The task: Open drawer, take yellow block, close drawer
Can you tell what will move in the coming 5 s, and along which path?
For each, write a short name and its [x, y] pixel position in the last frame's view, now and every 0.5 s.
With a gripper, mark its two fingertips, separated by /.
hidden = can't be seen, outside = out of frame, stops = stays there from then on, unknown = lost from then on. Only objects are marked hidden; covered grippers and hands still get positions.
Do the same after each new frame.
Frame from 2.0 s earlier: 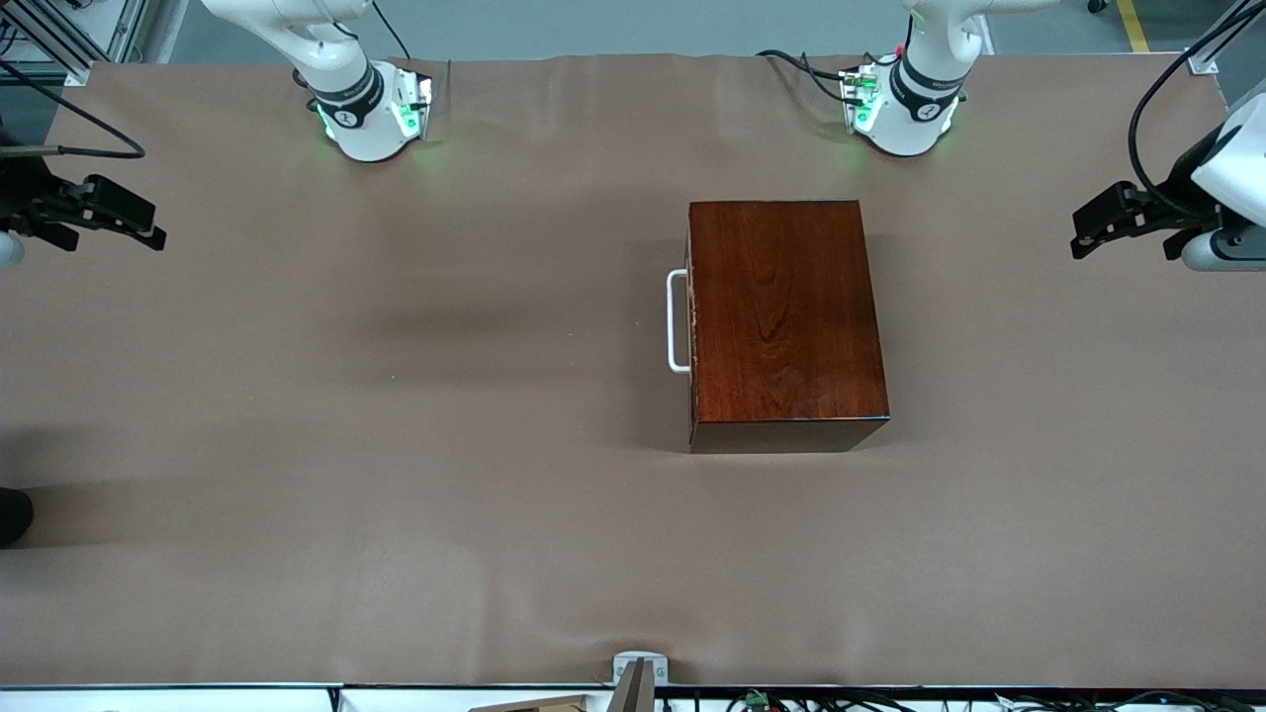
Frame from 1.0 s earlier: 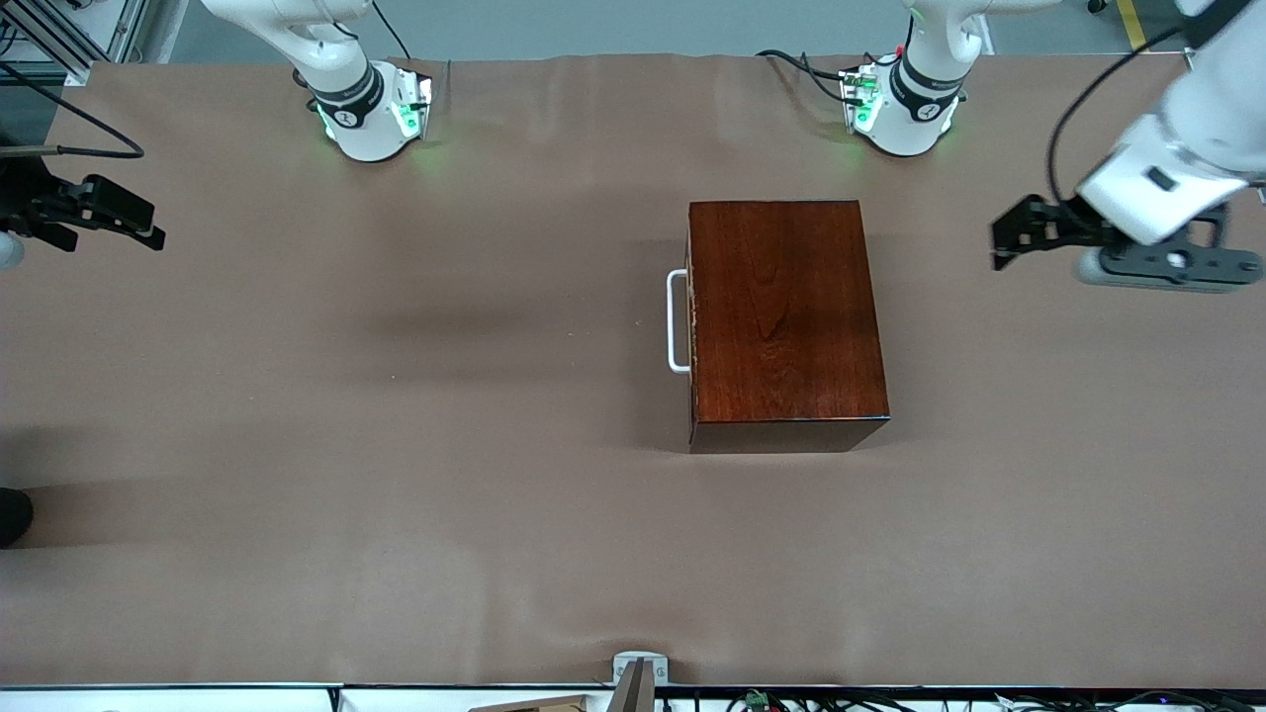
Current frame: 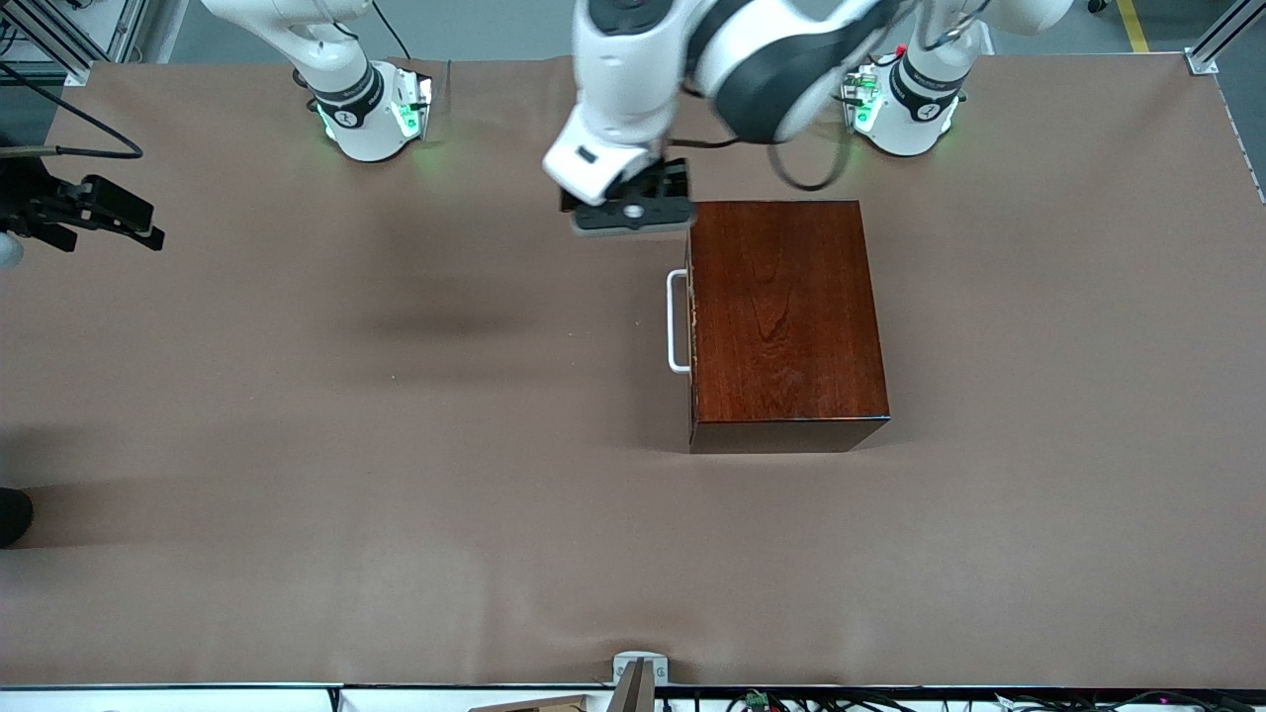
wooden drawer with white handle: [769, 324] [769, 324] [769, 324] [769, 324] [769, 324] [757, 324] [735, 324] [713, 324] [687, 324] [669, 324] [658, 324]
yellow block: hidden hidden hidden hidden hidden hidden hidden [689, 316] [666, 314] [648, 313] [636, 313]
robot's left gripper: [587, 219]/[655, 214] [583, 250]/[641, 241] [609, 285]/[666, 285] [620, 306]/[675, 308] [621, 316]/[674, 318] [609, 324]/[663, 322] [580, 329]/[635, 327] [557, 326]/[613, 325] [533, 321]/[589, 323] [516, 317]/[572, 321] [502, 312]/[559, 318]

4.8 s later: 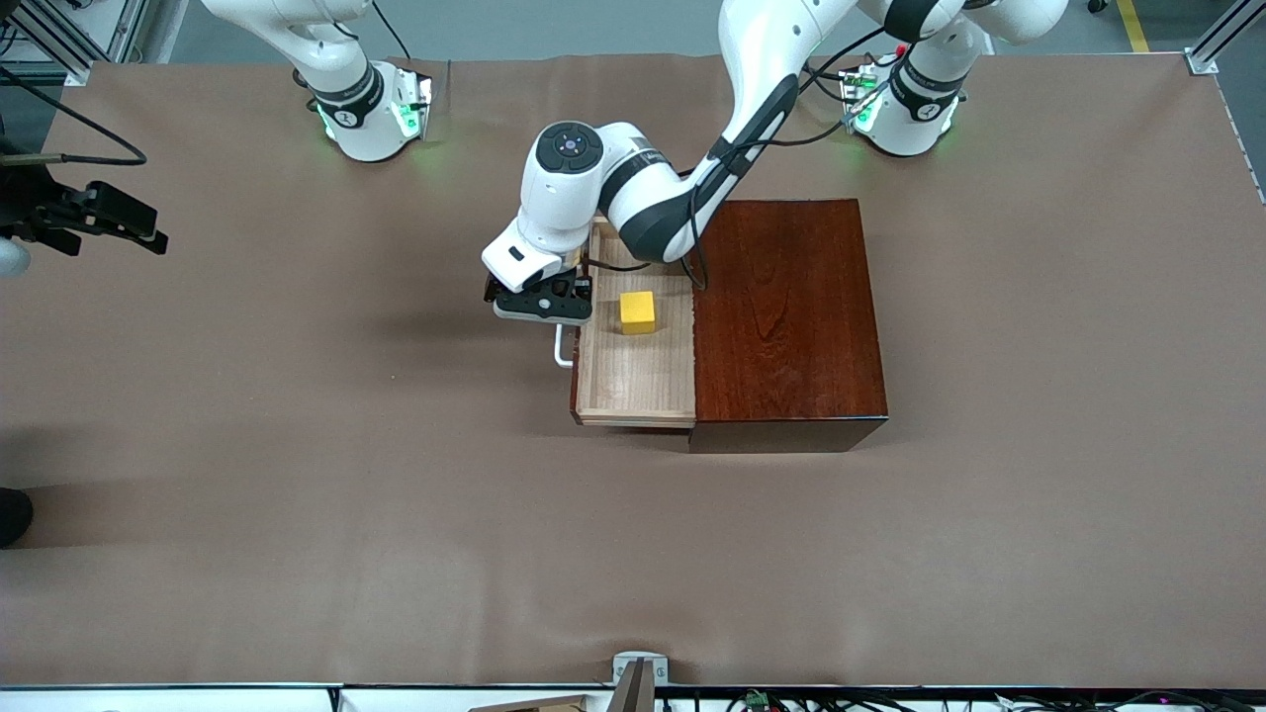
robot's left gripper: [504, 312]/[560, 318] [503, 310]/[560, 315] [490, 276]/[551, 278] [619, 236]/[692, 234] [835, 230]/[916, 242] [984, 244]/[1065, 256] [1050, 262]/[1132, 269] stops
robot's right gripper: [82, 248]/[162, 246] [82, 248]/[162, 246] [103, 253]/[182, 252] [167, 253]/[243, 262] [260, 263]/[329, 285] [433, 267]/[489, 303] [512, 276]/[551, 324] [574, 292]/[593, 348] [616, 286]/[628, 341] [620, 286]/[631, 339] [629, 288]/[640, 339]

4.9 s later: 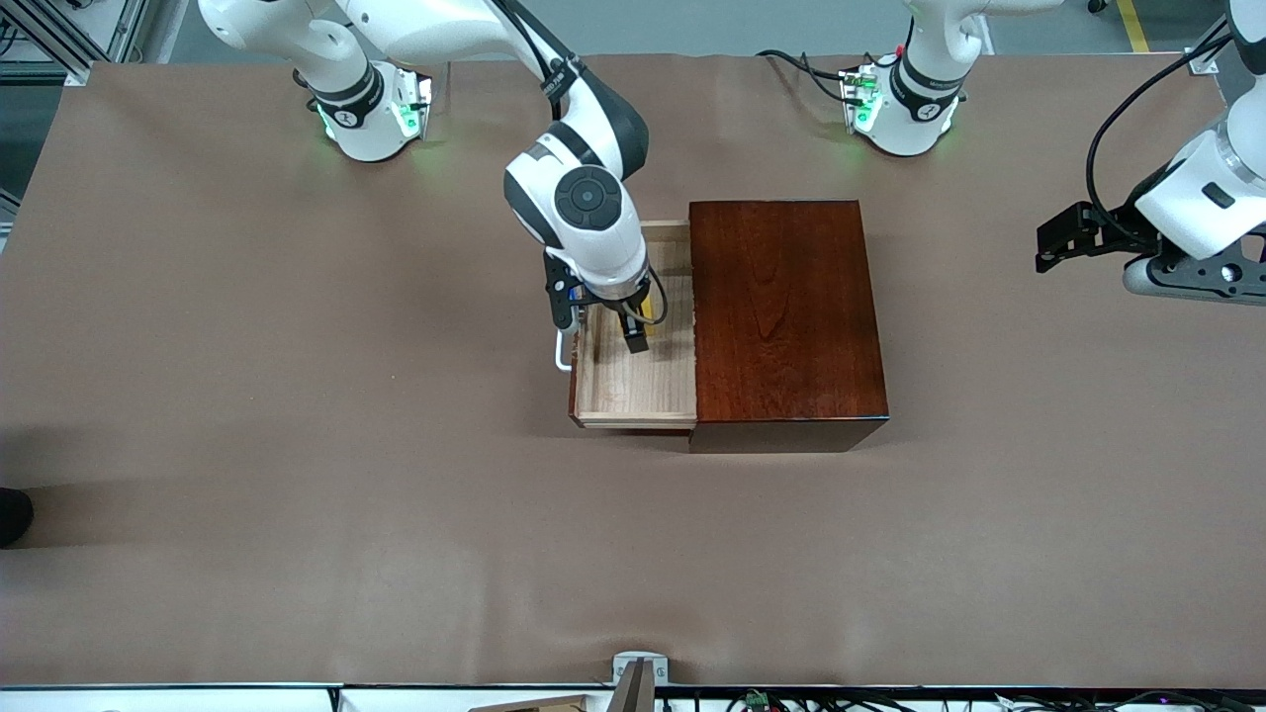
yellow block: [635, 314] [629, 311] [623, 308] [587, 298] [486, 321] [381, 348] [309, 373] [289, 397] [274, 423] [296, 432] [304, 433]
robot's left gripper: [1042, 266]/[1125, 274] [1042, 266]/[1124, 274] [1039, 267]/[1121, 275] [1033, 273]/[1114, 276] [973, 268]/[1053, 279] [873, 249]/[947, 272] [748, 231]/[807, 271] [586, 197]/[609, 255] [542, 256]/[538, 309] [558, 284]/[551, 334] [573, 295]/[570, 346]
robot's right gripper: [628, 290]/[638, 341] [633, 303]/[640, 333] [634, 303]/[641, 333] [584, 282]/[595, 315] [492, 294]/[511, 325] [367, 340]/[395, 362] [288, 364]/[321, 374] [274, 396]/[308, 397] [255, 424]/[287, 422] [279, 432]/[309, 431] [287, 432]/[318, 431]

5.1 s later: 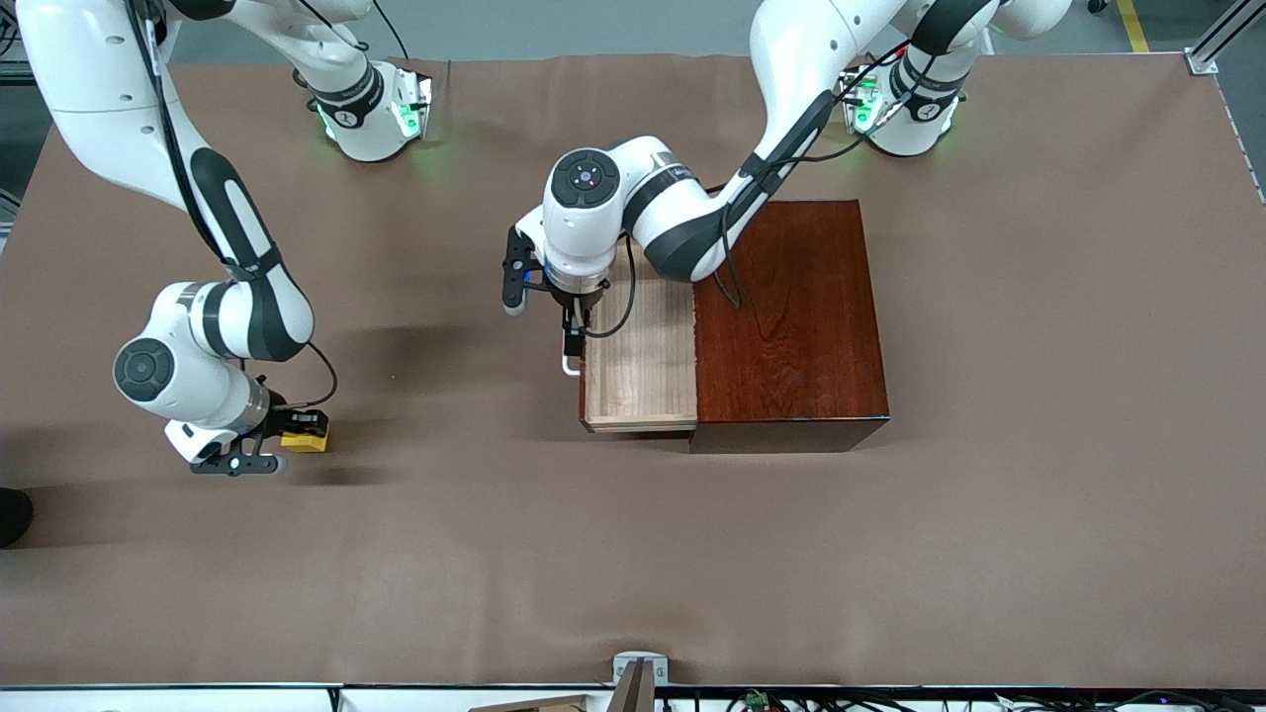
wooden drawer with white handle: [667, 324] [686, 324] [715, 324] [745, 324] [769, 324] stops
robot's left gripper: [574, 296]/[573, 347] [592, 295]/[594, 348] [619, 296]/[621, 348] [655, 302]/[660, 355] [680, 303]/[686, 356] [644, 307]/[649, 358] [579, 267]/[611, 314] [729, 234]/[788, 277] [956, 281]/[1042, 304] [1022, 272]/[1111, 286] [1062, 271]/[1151, 270]
robot's right gripper: [288, 432]/[318, 432] [285, 432]/[324, 432] [266, 419]/[319, 419] [242, 386]/[301, 382] [191, 331]/[259, 325] [132, 278]/[210, 270] [105, 262]/[187, 252] [81, 262]/[167, 254] stops

